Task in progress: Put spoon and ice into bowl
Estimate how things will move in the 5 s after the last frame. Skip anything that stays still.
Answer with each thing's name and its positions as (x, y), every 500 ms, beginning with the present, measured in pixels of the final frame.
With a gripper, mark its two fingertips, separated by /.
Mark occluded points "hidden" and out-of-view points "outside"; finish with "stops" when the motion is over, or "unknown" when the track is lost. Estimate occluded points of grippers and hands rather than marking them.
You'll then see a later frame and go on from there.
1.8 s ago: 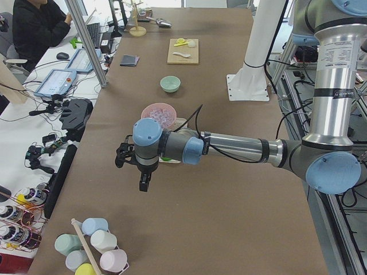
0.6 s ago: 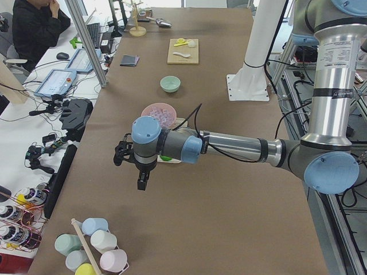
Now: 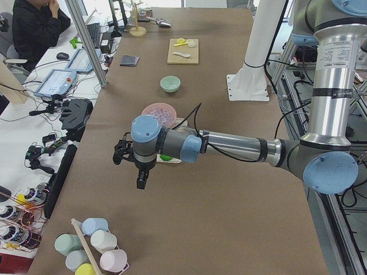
robot's left gripper: (143, 185)/(148, 165) (142, 185)/(148, 165) (143, 185)/(148, 165) (143, 185)/(148, 165) (142, 184)/(148, 164) (142, 183)/(147, 163) (141, 182)/(147, 162) (135, 175)/(143, 156) (130, 148)/(139, 132) (129, 125)/(138, 112) (136, 112)/(141, 98)
robot's right gripper: outside outside outside outside outside outside outside outside (173, 2)/outside (171, 6)/(170, 3) (169, 13)/(170, 11)

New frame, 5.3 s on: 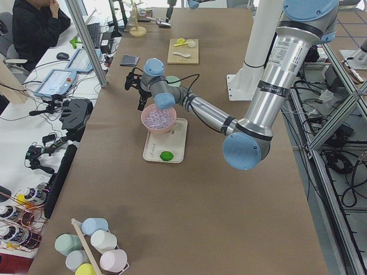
white spoon: (182, 55) (182, 55) (182, 55) (182, 55) (182, 55) (181, 54) (180, 51) (177, 51) (172, 53) (172, 54) (171, 57)
robot's left gripper: (140, 109)/(144, 95) (146, 108)/(151, 95) (147, 107)/(151, 95) (147, 106)/(152, 94) (147, 104)/(152, 91) (147, 102)/(152, 90) (147, 102)/(152, 90) (146, 102)/(151, 90) (144, 108)/(150, 96) (145, 113)/(151, 102) (148, 116)/(153, 106)
robot's right gripper: (168, 20)/(170, 18) (171, 33)/(174, 29) (175, 45)/(178, 41) (177, 52)/(180, 47) (179, 56)/(182, 50) (180, 55)/(181, 53) (178, 52)/(178, 51) (173, 51)/(173, 51) (169, 53)/(169, 53) (168, 54)/(168, 53) (169, 56)/(169, 56)

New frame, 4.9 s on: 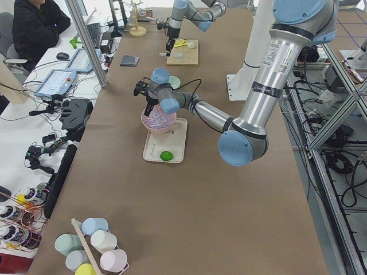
white spoon: (172, 55) (169, 62) (165, 68) (161, 74) hidden hidden hidden hidden hidden hidden hidden
robot's left gripper: (147, 115)/(152, 105) (151, 116)/(155, 107) (151, 117)/(156, 107) (151, 116)/(156, 107) (151, 116)/(156, 106) (151, 115)/(156, 106) (151, 117)/(156, 107) (151, 118)/(156, 109) (152, 120)/(157, 110) (153, 120)/(158, 111) (154, 117)/(157, 111)
robot's right gripper: (168, 55)/(169, 55) (167, 62)/(167, 61) (160, 67)/(161, 66) (157, 74)/(157, 74) (161, 79)/(162, 78) (160, 77)/(162, 76) (156, 69)/(160, 66) (152, 63)/(157, 60) (151, 60)/(155, 58) stops

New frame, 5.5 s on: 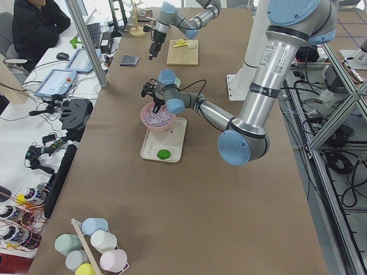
clear ice cube: (155, 113) (155, 103) (155, 93) (158, 83) (164, 78) (167, 80) (171, 85) hidden hidden hidden hidden
robot's left gripper: (156, 113)/(157, 110) (156, 109)/(157, 106) (154, 94)/(156, 91) (156, 79)/(157, 76) (165, 77)/(166, 75) (171, 81)/(172, 77) (168, 78)/(171, 69) (156, 76)/(161, 65) (132, 98)/(141, 88) (126, 136)/(135, 123) (136, 169)/(141, 151)
robot's right gripper: (151, 59)/(155, 56) (151, 59)/(155, 56) (153, 57)/(157, 55) (153, 55)/(157, 52) (153, 54)/(157, 52) (153, 54)/(157, 52) (152, 49)/(156, 47) (166, 29)/(166, 24) (174, 12)/(171, 6) (174, 7)/(172, 1) (178, 5)/(178, 0)

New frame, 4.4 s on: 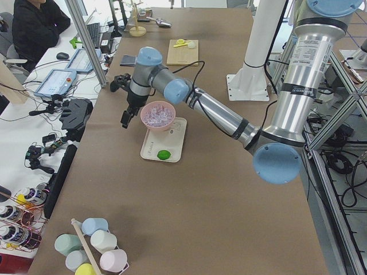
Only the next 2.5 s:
robot's left gripper: (125, 128)/(134, 116) (134, 167)/(140, 149) (147, 184)/(149, 164) (151, 193)/(152, 172) stops
robot's right gripper: (174, 8)/(172, 1) (178, 5)/(177, 0) (181, 6)/(180, 2) stops

